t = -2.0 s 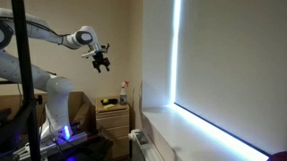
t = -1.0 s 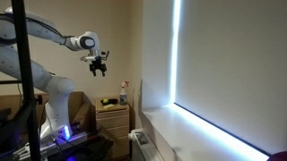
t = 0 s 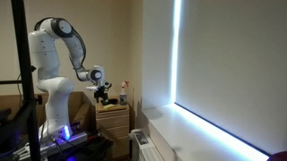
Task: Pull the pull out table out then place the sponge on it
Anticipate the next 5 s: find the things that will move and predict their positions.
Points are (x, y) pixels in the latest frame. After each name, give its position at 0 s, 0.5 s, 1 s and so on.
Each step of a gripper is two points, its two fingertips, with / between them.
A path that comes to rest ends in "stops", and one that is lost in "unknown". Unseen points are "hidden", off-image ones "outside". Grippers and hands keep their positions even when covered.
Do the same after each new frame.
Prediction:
gripper: (105, 104)/(98, 103) (104, 105)/(97, 103) (107, 105)/(103, 101) (109, 108)/(105, 104) (111, 118)/(109, 112) (115, 118)/(114, 112) (114, 115)/(113, 109) (114, 115)/(113, 110) (113, 118)/(112, 112) stops

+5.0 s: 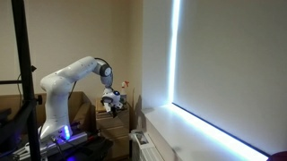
wooden pull-out table: (113, 113) (114, 114) (114, 116) (115, 118) stops
gripper: (114, 118)/(111, 112) (117, 118)/(114, 113) (119, 122)/(118, 117) (120, 128)/(121, 122) (119, 131)/(122, 124) (115, 117)/(114, 112) (105, 107)/(103, 103) (101, 112)/(97, 109) (105, 110)/(99, 109) (106, 112)/(100, 111) (108, 100)/(102, 98)

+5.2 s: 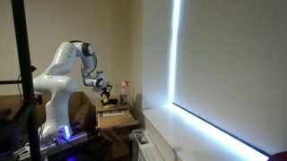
yellow sponge: (109, 106) (109, 106) (109, 106) (109, 106) (109, 106) (108, 106) (108, 106) (110, 108) (111, 114) (112, 120) (112, 120)
gripper: (108, 98)/(102, 96) (108, 99)/(103, 97) (110, 106)/(105, 104) (110, 108)/(105, 106) (108, 107)/(103, 105) (109, 108)/(104, 106) (109, 108)/(106, 106) (111, 108)/(110, 108) (110, 112)/(110, 112) (110, 121)/(110, 120) (111, 121)/(110, 119)

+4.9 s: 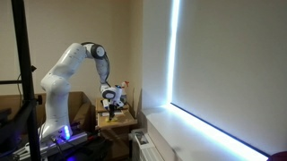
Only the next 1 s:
gripper: (110, 120)/(110, 120) (112, 121)/(110, 118) (110, 109)/(106, 106)

